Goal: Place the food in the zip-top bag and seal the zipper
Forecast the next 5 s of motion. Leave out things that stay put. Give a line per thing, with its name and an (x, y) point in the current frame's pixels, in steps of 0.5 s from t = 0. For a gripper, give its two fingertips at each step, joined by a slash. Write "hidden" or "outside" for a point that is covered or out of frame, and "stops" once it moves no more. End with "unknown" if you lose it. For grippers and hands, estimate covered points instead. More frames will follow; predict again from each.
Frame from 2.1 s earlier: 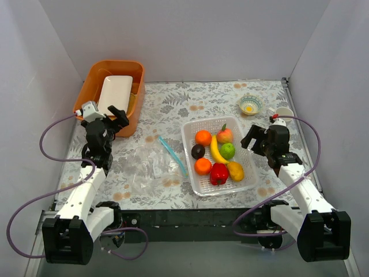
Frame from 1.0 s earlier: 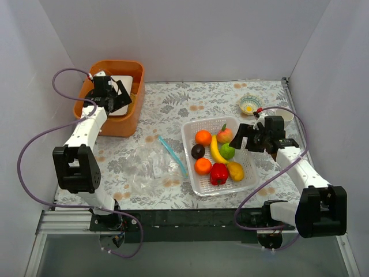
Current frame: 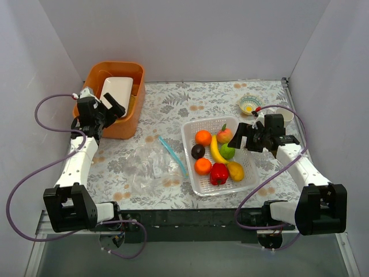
peach with green leaf: (225, 136) (225, 136) (225, 136) (224, 136) (225, 137) (225, 137) (227, 136) (226, 136) (224, 129) stops
white plastic basket: (219, 156) (219, 156) (219, 156) (218, 156) (219, 157) (223, 158) (227, 158) (227, 157) (223, 151) stops
orange: (203, 166) (203, 166) (203, 166) (201, 167) (202, 168) (208, 171) (214, 171) (214, 171) (210, 164) stops
green round fruit: (227, 151) (227, 151) (227, 151) (226, 151) (227, 152) (229, 151) (233, 150) (233, 149) (229, 143) (229, 143) hidden
dark purple round fruit: (198, 151) (198, 151) (198, 151) (197, 152) (198, 153) (201, 156) (205, 156) (204, 156) (201, 148) stops
red bell pepper: (219, 174) (219, 174) (218, 174) (217, 174) (218, 175) (225, 176) (232, 175) (231, 175) (228, 170) stops
yellow mango: (235, 171) (235, 171) (235, 171) (234, 172) (235, 172) (240, 171) (245, 169) (245, 169) (240, 163) stops
orange plastic bin: (110, 99) (110, 100) (110, 102) (107, 104) stops
white rectangular plate: (115, 97) (114, 98) (113, 100) (110, 102) stops
robot's left gripper: (108, 122)/(124, 111) (95, 117)/(109, 104) (92, 123)/(107, 110) (90, 117)/(105, 104) (115, 121)/(128, 111) (144, 147)/(158, 140) (147, 156)/(163, 149) (146, 149)/(162, 142) (155, 154)/(171, 148) (141, 167)/(160, 159) (138, 188)/(154, 174)
robot's right gripper: (229, 144)/(243, 147) (229, 145)/(243, 147) (228, 145)/(243, 147) (229, 144)/(244, 147) (230, 143)/(245, 144) (223, 150)/(238, 152) (217, 138)/(233, 139) (204, 131)/(221, 130) (204, 119)/(221, 119) (190, 123)/(205, 119) (168, 160)/(178, 156)

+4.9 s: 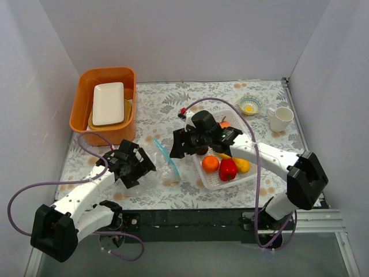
clear zip-top bag with blue zipper: (149, 167) (145, 170) (145, 170) (145, 170) (145, 170) (145, 169) (152, 161) (155, 156) (155, 164) (151, 164) (149, 168)
robot's left gripper: (138, 182)/(155, 169) (138, 187)/(153, 172) (137, 187)/(152, 172) (137, 187)/(152, 172) (137, 187)/(152, 172) (138, 185)/(153, 171) (136, 184)/(151, 170) (133, 178)/(147, 162) (138, 151)/(153, 138) (149, 154)/(163, 142) (136, 166)/(151, 152)
robot's right gripper: (170, 155)/(180, 151) (164, 159)/(173, 155) (162, 162)/(170, 157) (161, 161)/(166, 158) (161, 164)/(166, 161) (166, 164)/(166, 164) (174, 152)/(174, 152) (178, 150)/(178, 150) (177, 158)/(177, 158) stops

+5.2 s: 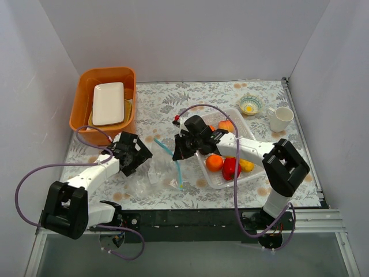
clear zip-top bag with blue zipper: (149, 170) (150, 172) (149, 173) (149, 173) (149, 173) (149, 173) (147, 171) (149, 167) (150, 163) stops
robot's left gripper: (134, 170)/(149, 157) (139, 147)/(154, 135) (149, 152)/(165, 141) (162, 158)/(178, 151) (164, 163)/(178, 159) (167, 164)/(173, 162) (170, 161)/(171, 161) (171, 155)/(171, 154) (170, 152)/(171, 152) stops
robot's right gripper: (173, 158)/(173, 158) (173, 163)/(173, 163) (173, 160)/(183, 156) (186, 148)/(197, 145) (193, 150)/(203, 147) (195, 150)/(205, 147) (197, 151)/(201, 149) (181, 159)/(188, 157) (176, 168)/(182, 165) (175, 170)/(175, 170) (175, 168)/(178, 167)

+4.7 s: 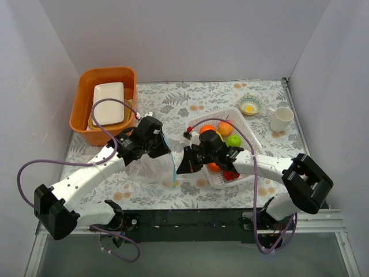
robot's left gripper: (169, 150)/(170, 150) (169, 153)/(169, 153) (169, 155)/(169, 155) (169, 155)/(170, 155) (169, 155)/(170, 154) (168, 154)/(169, 154) (158, 156)/(158, 155) (156, 155)/(157, 155) (166, 155)/(167, 155) (169, 155)/(170, 155) (170, 155)/(171, 155)
robot's right gripper: (176, 172)/(176, 172) (174, 164)/(177, 163) (171, 162)/(174, 160) (170, 163)/(173, 161) (168, 163)/(172, 161) (172, 161)/(172, 161) (176, 154)/(176, 154) (178, 151)/(185, 149) (209, 136)/(222, 135) (202, 135)/(218, 134) (200, 133)/(213, 132)

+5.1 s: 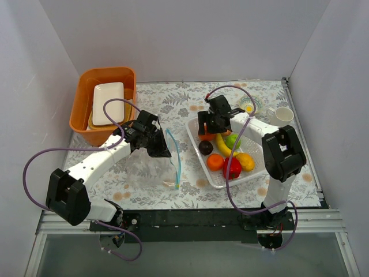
clear zip-top bag with blue zipper: (153, 162) (153, 161) (157, 157) (157, 159) (157, 159) (158, 154) (161, 149) (167, 148) (167, 149) (166, 143) (157, 119)
orange: (207, 133) (205, 132) (188, 139) (179, 146) (179, 144) (178, 153) (177, 159) (178, 154) (167, 152) (163, 149) (155, 137)
robot's left gripper: (170, 155)/(171, 155) (170, 155)/(171, 155) (173, 149)/(173, 149) (171, 150)/(172, 150) (171, 149)/(171, 148) (169, 147)/(170, 147) (173, 143)/(173, 143) (173, 142)/(173, 142) (173, 138)/(174, 138) (172, 137)/(173, 137) (140, 111)/(140, 110)
robot's right gripper: (200, 133)/(214, 132) (201, 129)/(214, 128) (181, 141)/(192, 138) (174, 146)/(186, 144) (175, 145)/(186, 142) (173, 153)/(184, 150) (171, 158)/(183, 154) (171, 149)/(186, 143) (186, 142)/(202, 138) (189, 153)/(189, 153) (171, 131)/(171, 131)

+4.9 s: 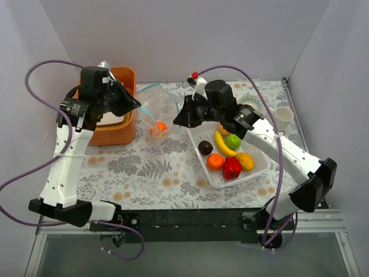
clear zip-top bag with blue zipper: (157, 113) (154, 139) (160, 151) (164, 151) (165, 150) (164, 150) (164, 151) (164, 151) (164, 151) (164, 148) (165, 146)
orange: (158, 129) (149, 160) (152, 168) (154, 166) (154, 167) (153, 167) (153, 167) (153, 167) (153, 167) (152, 166) (151, 164)
peach with green leaf: (225, 128) hidden hidden (225, 128) (225, 128) (224, 126) (219, 127) (201, 131) (182, 135) (170, 144) (163, 150)
robot's left gripper: (141, 105)/(142, 104) (146, 122)/(147, 121) (154, 150)/(155, 150) (164, 135)/(164, 134) (165, 136)/(166, 136) (165, 137)/(165, 137) (165, 138)/(165, 138) (165, 138)/(166, 137) (166, 137)/(167, 136) (166, 133)/(167, 133) (166, 131)/(167, 131)
robot's right gripper: (173, 123)/(173, 123) (168, 147)/(168, 147) (179, 151)/(188, 148) (212, 124)/(227, 124) (216, 127)/(231, 126) (218, 128)/(233, 126) (218, 127)/(230, 125) (212, 119)/(224, 118) (180, 135)/(190, 130) (172, 142)/(181, 136) (178, 131)/(194, 124)

